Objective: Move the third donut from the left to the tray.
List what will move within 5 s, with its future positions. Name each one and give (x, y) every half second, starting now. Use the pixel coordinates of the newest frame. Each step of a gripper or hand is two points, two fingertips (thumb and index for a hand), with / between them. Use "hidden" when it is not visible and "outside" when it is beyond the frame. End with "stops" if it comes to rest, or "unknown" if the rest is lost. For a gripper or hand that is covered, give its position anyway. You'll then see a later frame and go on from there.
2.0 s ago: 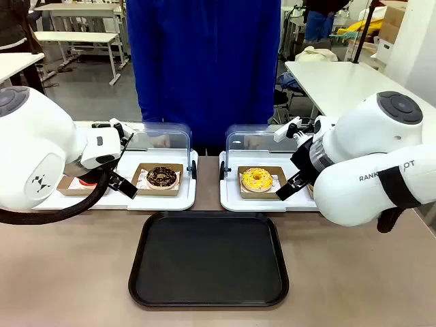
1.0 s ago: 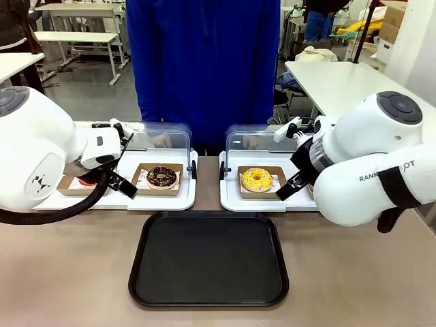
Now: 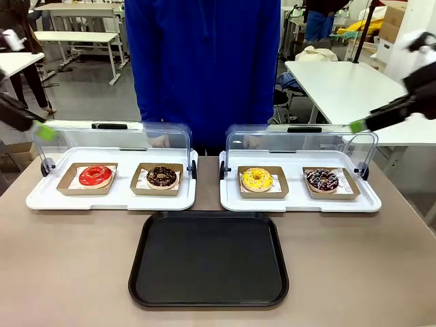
robot's left gripper: (54, 138)/(47, 125) outside outside outside stops
robot's right gripper: (374, 116)/(354, 127) (413, 122)/(402, 133) (430, 129)/(426, 140) (433, 129)/(430, 140) (431, 132)/(428, 142) stops

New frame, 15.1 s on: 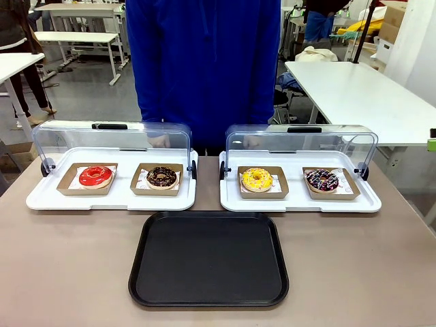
hand on the left: (168, 146)/(163, 150) (168, 146)/(163, 150) (169, 146)/(163, 150) (168, 146)/(163, 150) (167, 147)/(161, 151) (162, 148)/(157, 152) (152, 149)/(147, 154) (139, 150)/(134, 155) (139, 150)/(135, 154) (156, 149)/(151, 153) (163, 147)/(158, 151)
hand on the right: (245, 147)/(249, 151) (245, 147)/(249, 151) (245, 147)/(249, 151) (246, 146)/(251, 151) (264, 89)/(262, 104) (259, 111)/(258, 126) (256, 115)/(258, 129) (254, 114)/(258, 129) (254, 115)/(258, 130) stops
robot's right gripper: (433, 133)/(431, 143) (433, 133)/(431, 143) (433, 133)/(431, 143) (433, 133)/(431, 143) (433, 133)/(431, 143) (433, 133)/(431, 143) (433, 133)/(431, 143) (433, 133)/(431, 143) (433, 133)/(431, 143) (417, 132)/(415, 143) (355, 136)/(351, 155)

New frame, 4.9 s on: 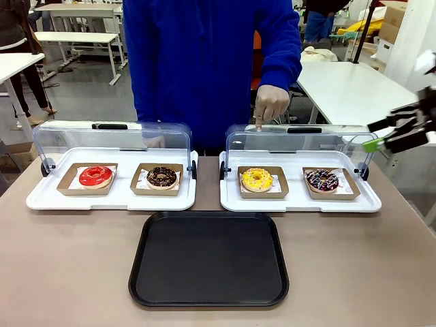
robot's right gripper: (367, 130)/(363, 147) (313, 156)/(310, 183) (293, 172)/(292, 201) (291, 173)/(291, 202) (288, 170)/(289, 198) (280, 169)/(281, 193) (281, 171)/(282, 194) (280, 178)/(283, 201) (281, 179)/(283, 202) (281, 184)/(283, 203) (279, 188)/(281, 202)

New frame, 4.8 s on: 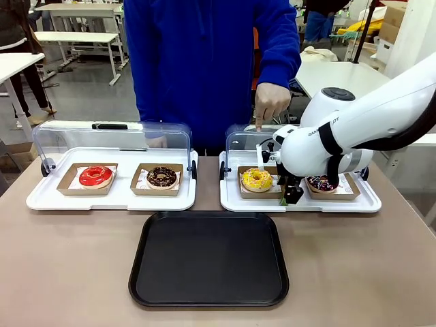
yellow donut in paper box: (262, 182) (262, 180) (262, 179) (262, 179) (264, 161) (252, 171) (240, 182) (222, 210) (213, 232) (212, 239) (212, 240)
hand on the right: (256, 116)/(258, 131) (257, 116)/(258, 131) (257, 116)/(258, 131) (255, 103)/(255, 119) (248, 144)/(253, 149) (246, 145)/(251, 150) stops
robot's right gripper: (281, 196)/(281, 197) (279, 194)/(279, 197) (279, 196)/(280, 196) (279, 195)/(279, 196) (283, 179)/(283, 179) (283, 191)/(283, 192) (264, 203)/(264, 204) (244, 232)/(244, 233) (235, 254)/(235, 255) (234, 262)/(234, 263) (234, 257)/(235, 270)

